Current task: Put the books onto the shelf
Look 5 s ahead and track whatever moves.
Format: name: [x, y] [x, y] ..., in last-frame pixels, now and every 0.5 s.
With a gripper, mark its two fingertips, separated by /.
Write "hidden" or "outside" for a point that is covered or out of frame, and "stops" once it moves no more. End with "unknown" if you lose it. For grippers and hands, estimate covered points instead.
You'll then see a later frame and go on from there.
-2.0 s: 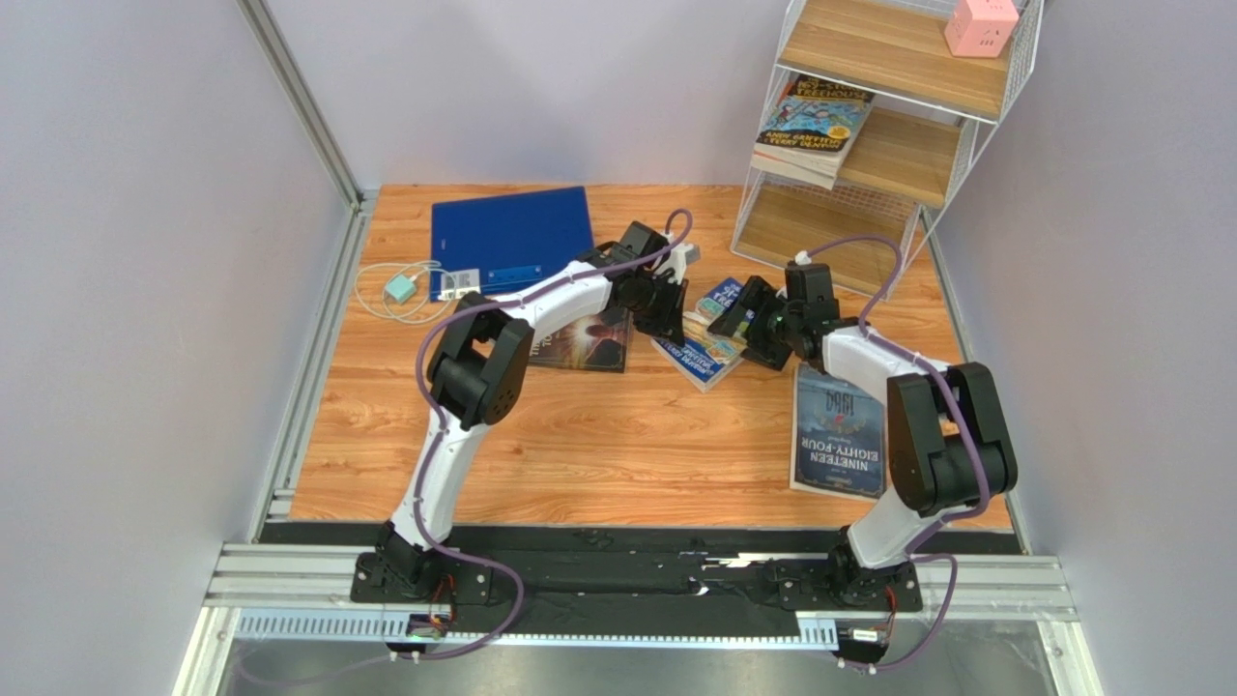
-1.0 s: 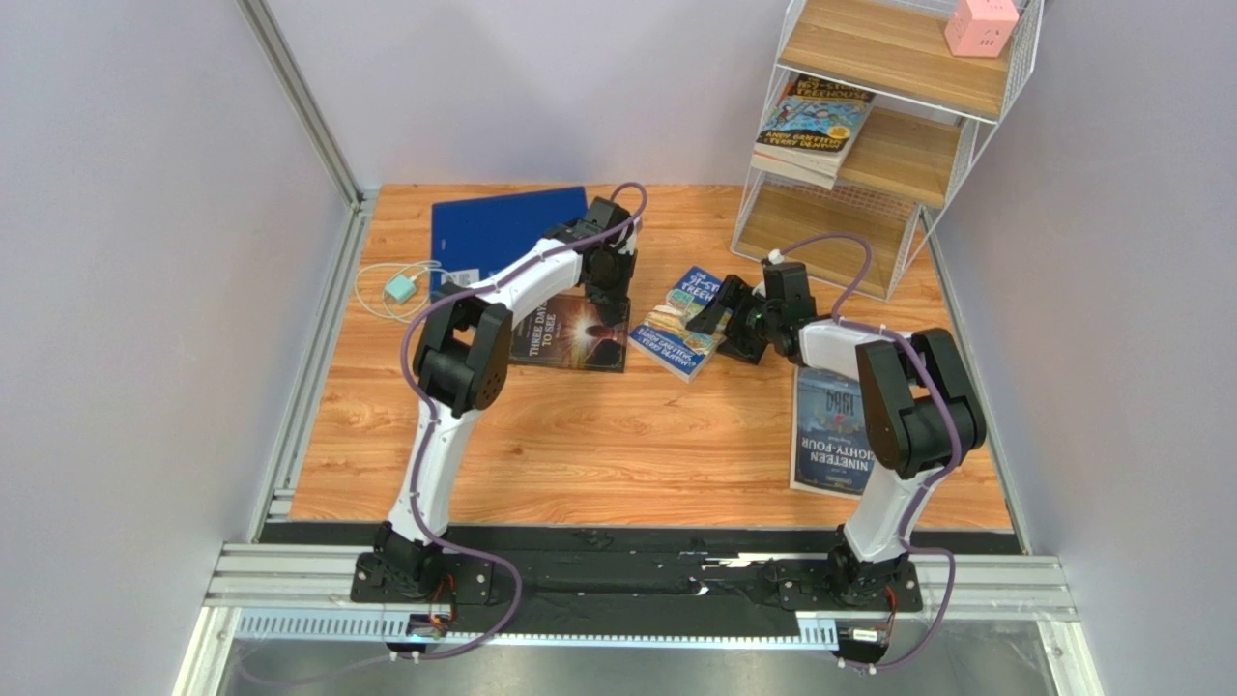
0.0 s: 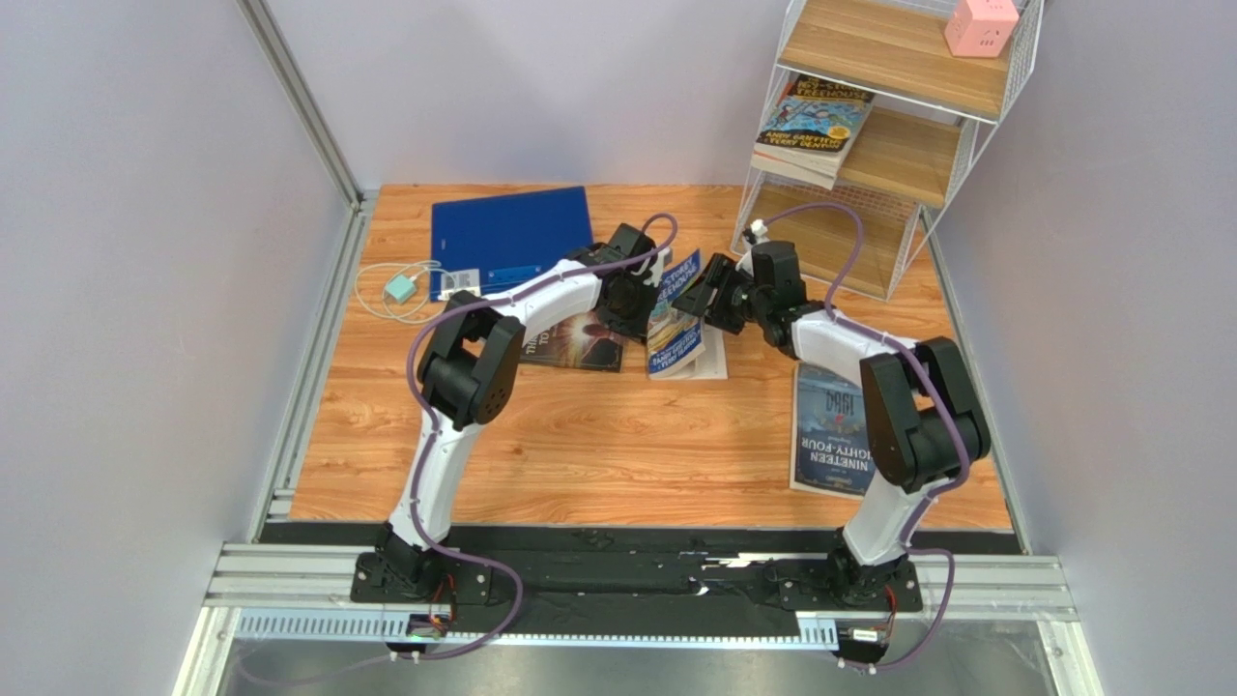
blue 91-Storey Treehouse book: [682, 321] [678, 323] [656, 303] [639, 274] [635, 275] [642, 267] [650, 270] [657, 259] [661, 255] [706, 223] [783, 169]
dark brown paperback book: [566, 333] [561, 334] [543, 342] stops
robot's left gripper: [647, 343]/[647, 343] [630, 357]/[640, 361] [588, 334]/[628, 341] [601, 313]/[631, 316] [625, 302]/[631, 303] [632, 287]/[636, 290] [642, 291]/[642, 296] [650, 275]/[650, 279] [651, 268]/[652, 272] [584, 271]/[606, 280] [571, 319]/[594, 326]
robot's right gripper: [673, 305]/[693, 315] [676, 316]/[680, 318] [661, 294]/[665, 296] [648, 274]/[649, 275] [640, 283]/[649, 287] [664, 287]/[683, 285] [678, 303]/[690, 295] [686, 313]/[687, 311] [688, 314]/[690, 311] [712, 277]/[716, 279] [782, 208]/[786, 213]

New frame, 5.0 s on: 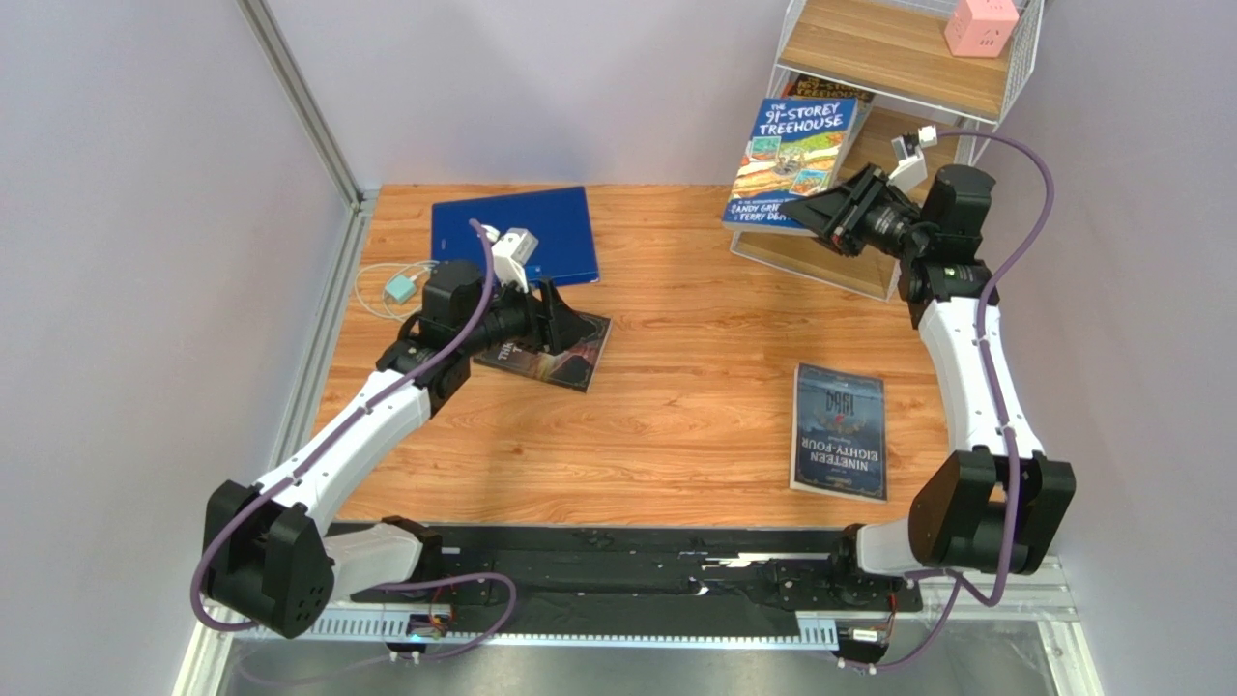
blue 91-Storey Treehouse book: [791, 164] [791, 164] [795, 152] [801, 131] [805, 127] [806, 129] [807, 130] [808, 130] [809, 126] [812, 119] [814, 115]
robot's left gripper: [571, 319]/[594, 326] [568, 321]/[592, 328] [563, 324]/[587, 331] [563, 324]/[587, 331] [563, 334]/[586, 341] [563, 341]/[586, 347] [562, 347]/[584, 354] stops
robot's right gripper: [783, 208]/[787, 213] [785, 203]/[787, 209] [788, 191]/[790, 197] [794, 165]/[797, 172] [796, 143]/[803, 170] [795, 151]/[806, 182] [793, 175]/[807, 203] [794, 214]/[794, 214] [788, 205]/[788, 205] [797, 181]/[797, 181] [795, 181]/[795, 181]

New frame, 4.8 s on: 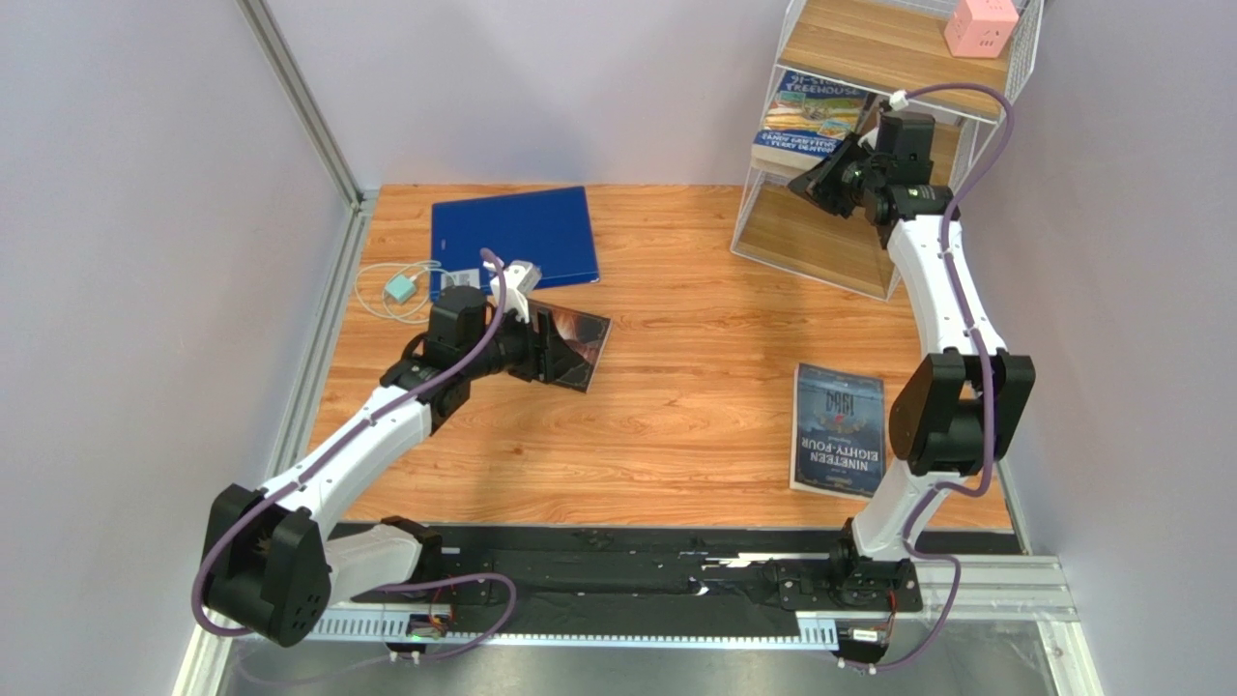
grey-blue Nineteen Eighty-Four book: [839, 431] [839, 431] [839, 431] [839, 431] [839, 431] [839, 431] [834, 431] [762, 440] [722, 459] stops
robot's left gripper: [560, 350]/[582, 357] [559, 356]/[581, 363] [559, 366]/[582, 373] [638, 392]/[659, 404] [714, 399]/[730, 412] [710, 402]/[726, 417] [692, 405]/[709, 421] [674, 410]/[692, 426] [621, 402]/[643, 414] [612, 398]/[633, 409] [646, 380]/[670, 396]
robot's right gripper: [795, 186]/[795, 186] [788, 171]/[788, 171] [787, 222]/[788, 223] [799, 317]/[832, 335] [869, 393]/[901, 422] [908, 430]/[908, 430] [884, 432]/[884, 432] [792, 404]/[792, 404] [684, 400]/[684, 400] [754, 409]/[755, 409] [732, 483]/[733, 483]

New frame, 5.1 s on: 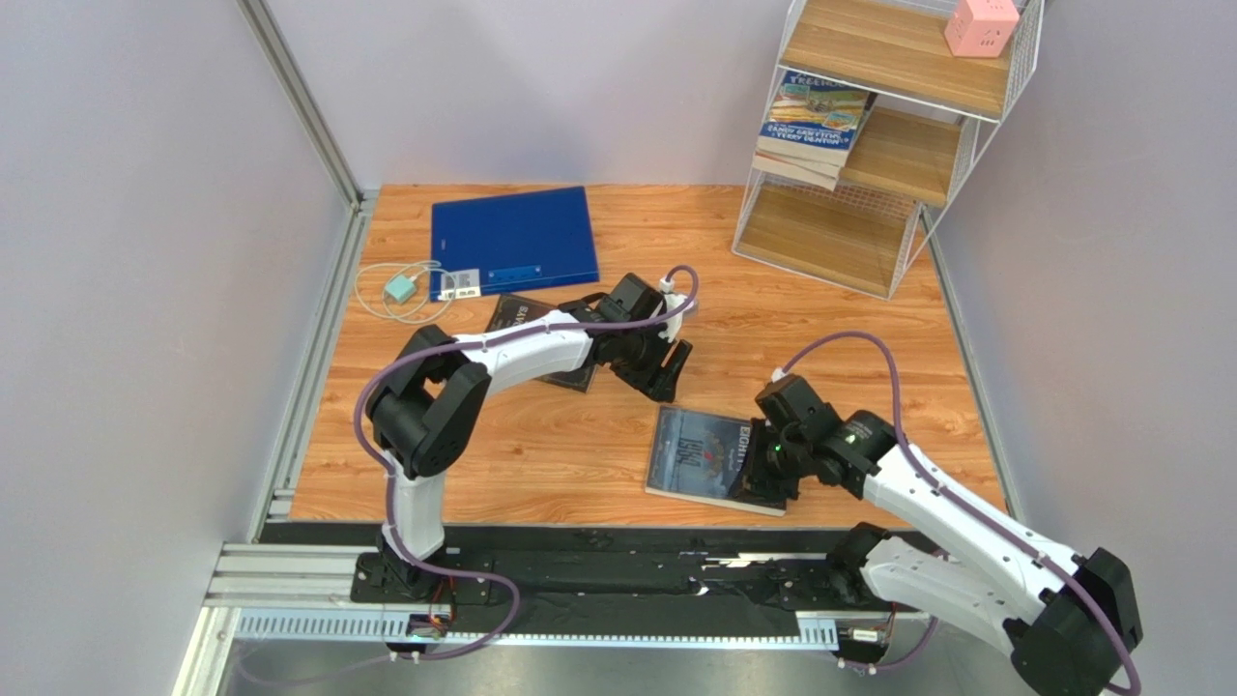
grey-blue Nineteen Eighty-Four book: [719, 460] [719, 460] [714, 450] [689, 421] [680, 419] [678, 418] [673, 413] [673, 406] [678, 400] [679, 388] [683, 380]
robot's left gripper: [647, 380]/[672, 397] [659, 380]/[689, 401] [662, 400]/[692, 424] [638, 423]/[669, 446] [614, 441]/[649, 461] [613, 450]/[613, 450] [623, 426]/[623, 426] [623, 418]/[623, 418] [629, 413]/[629, 413] [561, 414]/[605, 418] [628, 386]/[655, 389]
robot's right gripper: [732, 495]/[733, 495] [763, 540]/[764, 541] [759, 496]/[759, 496] [736, 421]/[736, 422] [718, 396]/[719, 396] [704, 394]/[734, 399] [686, 408]/[714, 413] [674, 384]/[696, 389] [669, 412]/[678, 415] [667, 387]/[667, 387] [658, 361]/[658, 361]

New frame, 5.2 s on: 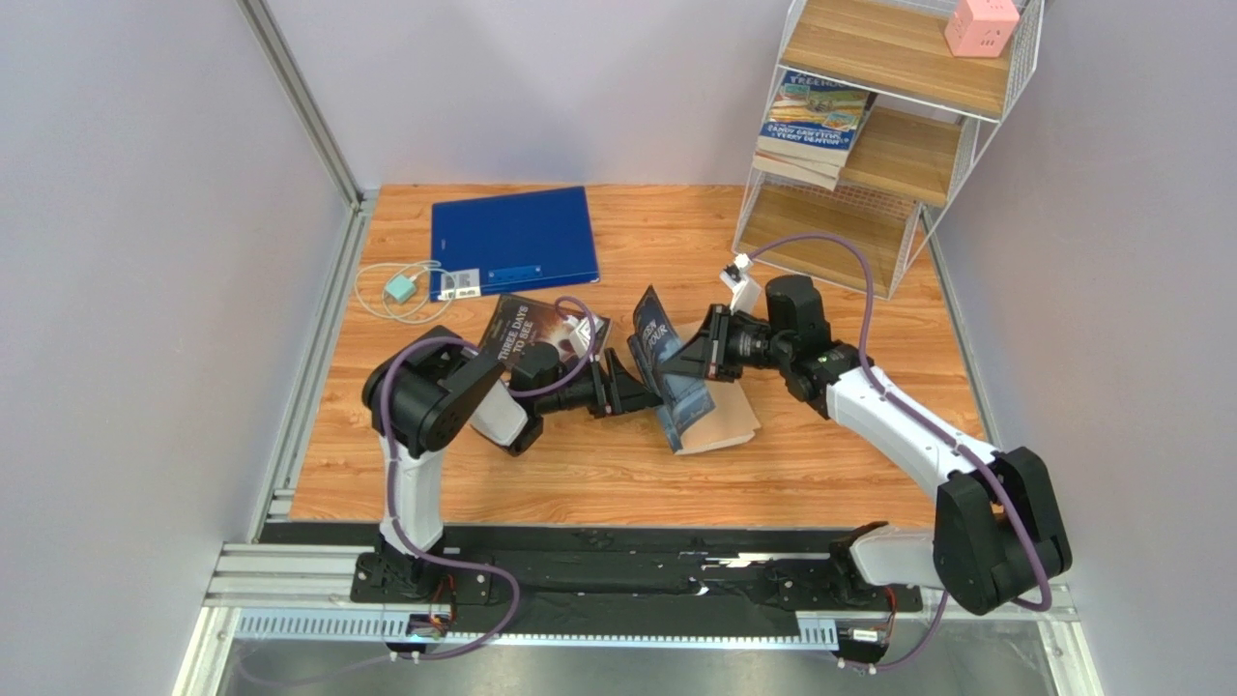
grey-blue Nineteen Eighty-Four book: [686, 381] [688, 385] [701, 390] [703, 396] [699, 395] [692, 389] [691, 383] [687, 379] [668, 352] [663, 340] [648, 339]
robot's left gripper: [649, 401]/[664, 398] [658, 395]/[665, 394] [666, 373]/[672, 374] [650, 372]/[650, 372] [645, 397]/[645, 397] [648, 396]/[648, 396] [650, 395]/[650, 395] [608, 401]/[640, 402] [616, 363]/[640, 373] [644, 343]/[645, 344] [623, 343]/[626, 344]
robot's right gripper: [662, 368]/[662, 368] [666, 377]/[667, 378] [704, 403]/[732, 409] [728, 407]/[759, 413] [714, 399]/[739, 403] [708, 397]/[727, 401] [681, 388]/[696, 391] [687, 391]/[688, 391] [670, 361]/[671, 361] [664, 351]/[667, 351] [683, 352]/[726, 353]

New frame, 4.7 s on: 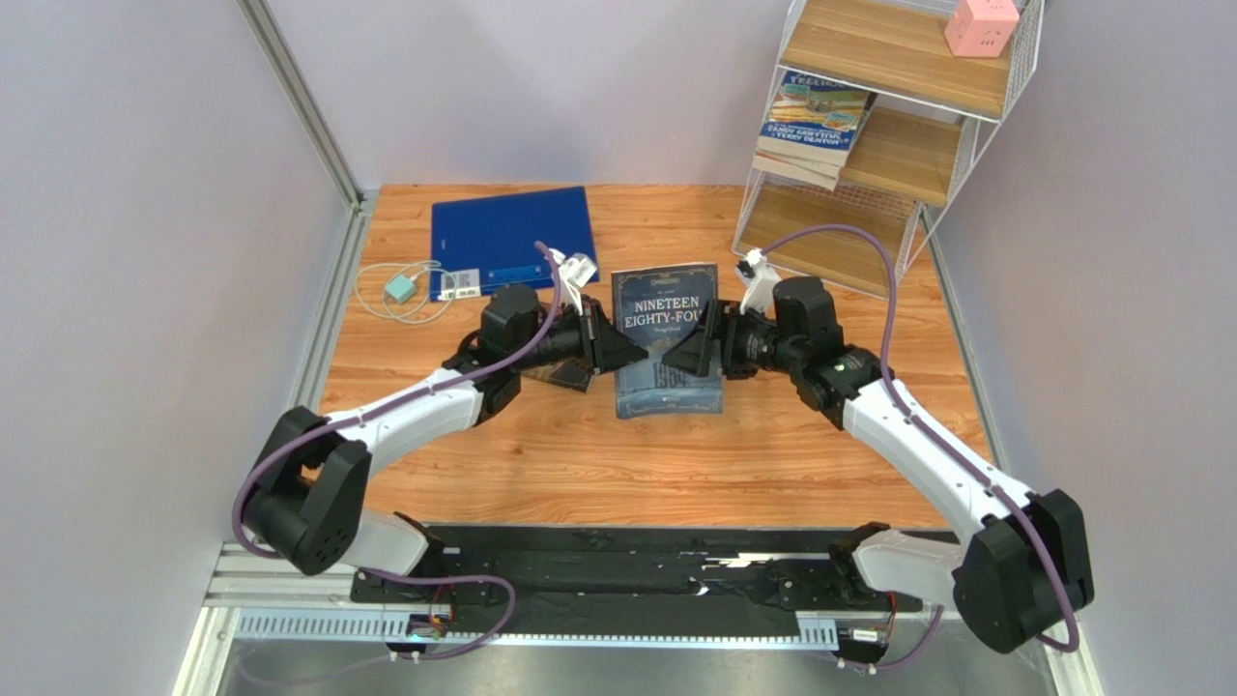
grey-blue Nineteen Eighty-Four book: [667, 340] [639, 337] [649, 332] [671, 339] [697, 329] [709, 312] [710, 305] [726, 310] [762, 306] [770, 280] [768, 265]
robot's left gripper: [643, 347]/[645, 348] [617, 350]/[620, 352] [628, 334]/[632, 335] [659, 346]/[663, 348] [676, 330]/[678, 332] [687, 319]/[687, 320] [689, 314]/[689, 315] [634, 282]/[654, 285] [603, 316]/[630, 322] [605, 331]/[631, 337] [603, 343]/[629, 348]
robot's right gripper: [666, 358]/[697, 358] [692, 366]/[736, 371] [712, 365]/[760, 372] [724, 375]/[767, 382] [716, 378]/[747, 370] [712, 384]/[740, 373] [723, 377]/[724, 377] [730, 376]/[733, 377] [745, 335]/[748, 337] [757, 307]/[760, 309] [753, 293]/[756, 295]

